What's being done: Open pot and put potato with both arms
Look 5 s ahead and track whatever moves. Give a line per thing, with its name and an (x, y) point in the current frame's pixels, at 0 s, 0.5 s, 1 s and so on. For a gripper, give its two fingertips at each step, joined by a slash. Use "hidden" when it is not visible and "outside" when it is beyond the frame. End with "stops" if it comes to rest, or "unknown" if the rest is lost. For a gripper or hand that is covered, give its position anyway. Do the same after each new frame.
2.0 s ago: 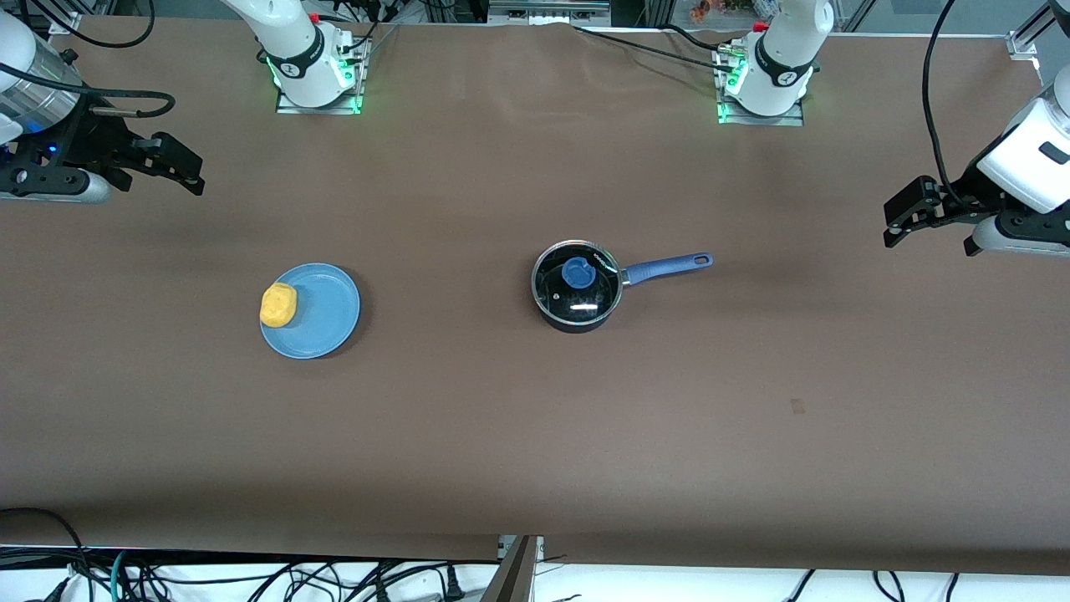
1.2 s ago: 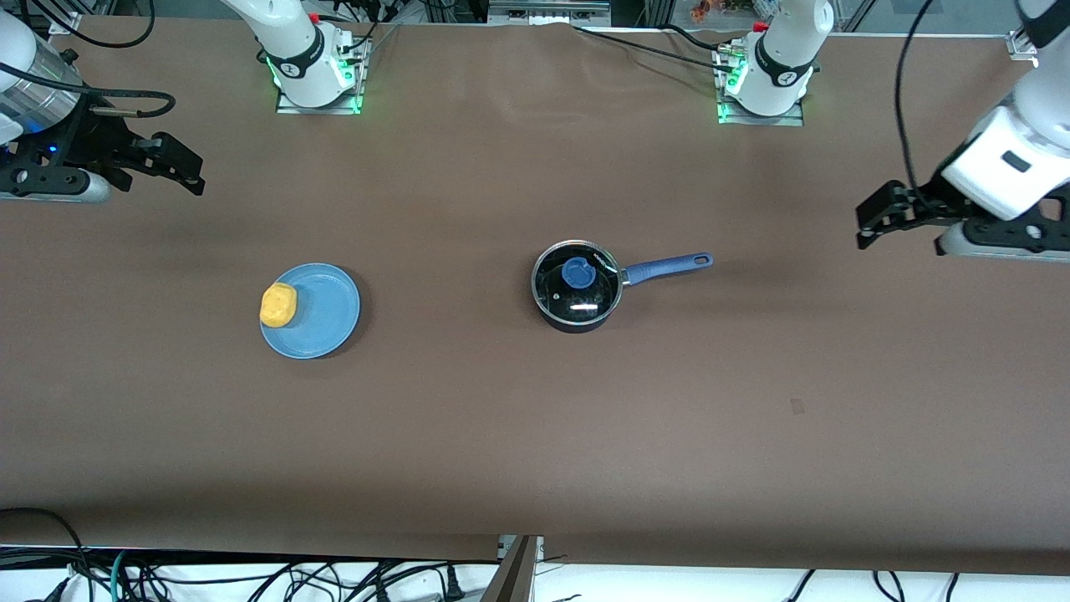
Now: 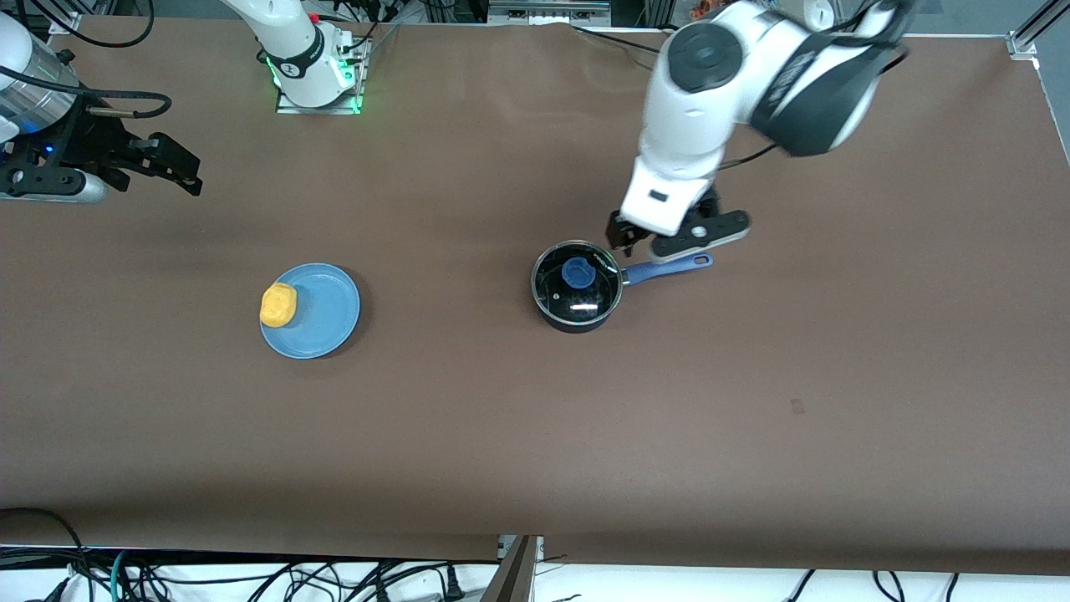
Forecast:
robot's left gripper: (628, 250)/(683, 233) (590, 278)/(638, 257) (569, 287)/(612, 265) (553, 278)/(595, 257) (548, 271)/(590, 252) (551, 271)/(589, 254) (555, 272)/(591, 256) (559, 270)/(582, 260) (562, 269)/(579, 261) (558, 272)/(588, 259) (559, 277)/(593, 261)
robot's right gripper: (129, 186)/(195, 189) (130, 186)/(196, 189) (132, 186)/(198, 189) (125, 187)/(192, 191) (127, 198)/(192, 204) (144, 221)/(204, 228) (152, 227)/(212, 234) (201, 269)/(251, 276) (247, 296)/(290, 302) (257, 305)/(295, 310) (263, 306)/(295, 310)

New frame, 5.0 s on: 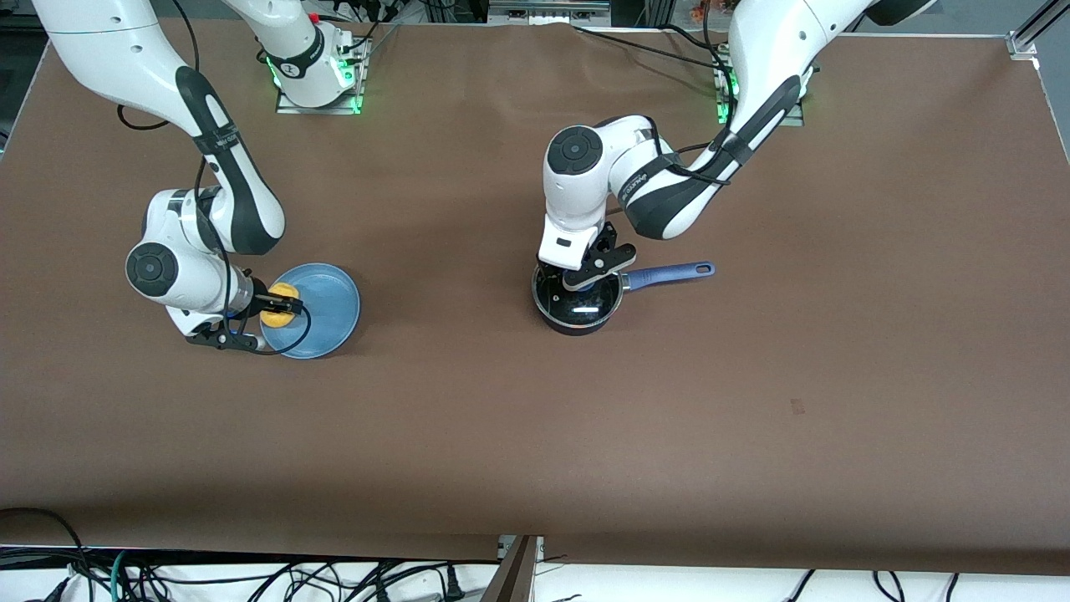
yellow potato: (279, 304) (279, 306) (266, 309) (267, 309) (267, 309) (267, 309) (267, 309) (269, 309) (280, 308) (356, 296) (486, 267)
glass lid with blue knob: (577, 284) (577, 284) (577, 284) (577, 284) (575, 285) (572, 286) (577, 288) (587, 292) (611, 296) (692, 302) (768, 313)
robot's left gripper: (559, 276)/(593, 260) (558, 281)/(592, 265) (558, 284)/(589, 269) (561, 283)/(587, 270) (562, 283)/(586, 272) (562, 283)/(586, 272) (563, 284)/(587, 273) (576, 287)/(601, 276) (598, 286)/(626, 276) (684, 294)/(716, 287) (759, 305)/(793, 303)
robot's right gripper: (263, 306)/(295, 310) (266, 307)/(291, 311) (251, 311)/(278, 315) (254, 310)/(281, 315) (254, 310)/(281, 315) (254, 310)/(281, 315) (254, 310)/(281, 315) (255, 310)/(282, 315) (264, 308)/(291, 314) (341, 294)/(366, 305) (469, 259)/(490, 277)

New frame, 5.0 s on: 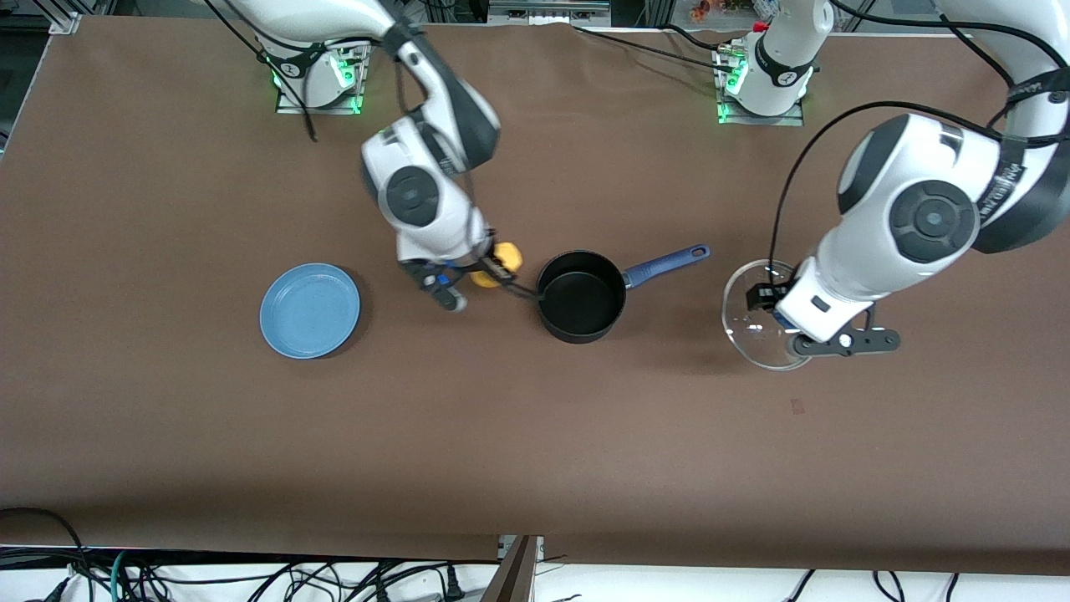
yellow potato: (497, 264) (559, 286) (585, 298) (587, 304) stops
glass lid with blue knob: (774, 314) (787, 326) (798, 328) (808, 324) stops
robot's left gripper: (764, 306)/(798, 304) (786, 325)/(818, 325) (788, 313)/(817, 314) (804, 306)/(833, 307) (820, 308)/(847, 310) (815, 312)/(842, 314) (814, 315)/(847, 316) (802, 317)/(843, 317) (795, 317)/(840, 316) (821, 315)/(870, 314) (902, 271)/(960, 271)
robot's right gripper: (479, 258)/(500, 276) (573, 264)/(590, 285) (559, 273)/(584, 308) (450, 293)/(484, 329) (295, 278)/(341, 305) (175, 221)/(226, 235) (136, 200)/(195, 208) (114, 205)/(174, 210) (102, 212)/(166, 217) stops

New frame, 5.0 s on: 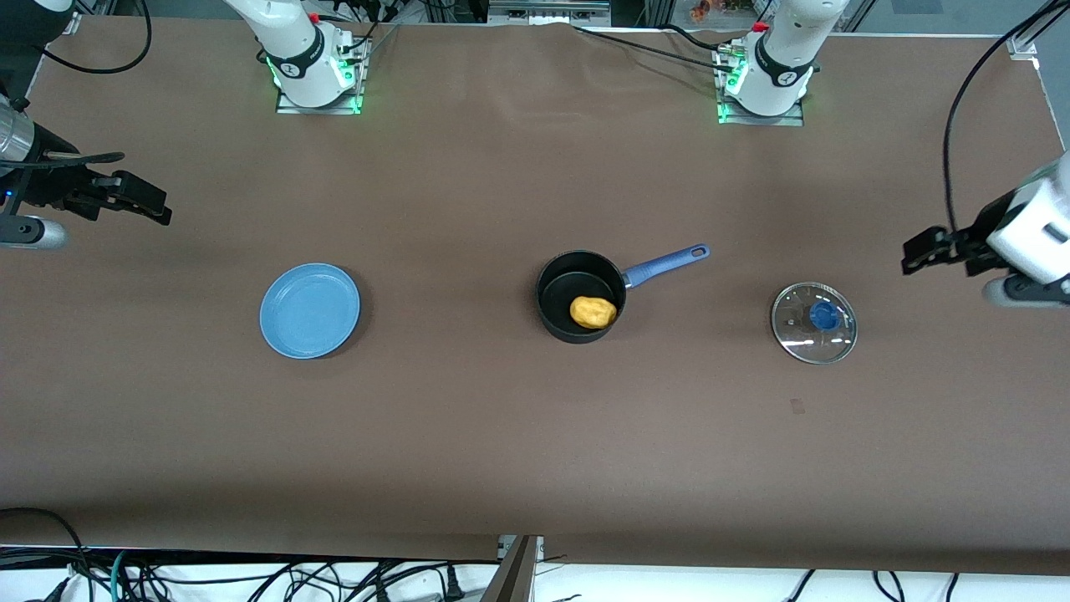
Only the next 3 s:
robot's left gripper: (906, 267)/(966, 267) (946, 211)/(1022, 212) (967, 203)/(1047, 199) (948, 191)/(1038, 178) (957, 185)/(1034, 173) (893, 242)/(961, 234) (871, 236)/(936, 229)

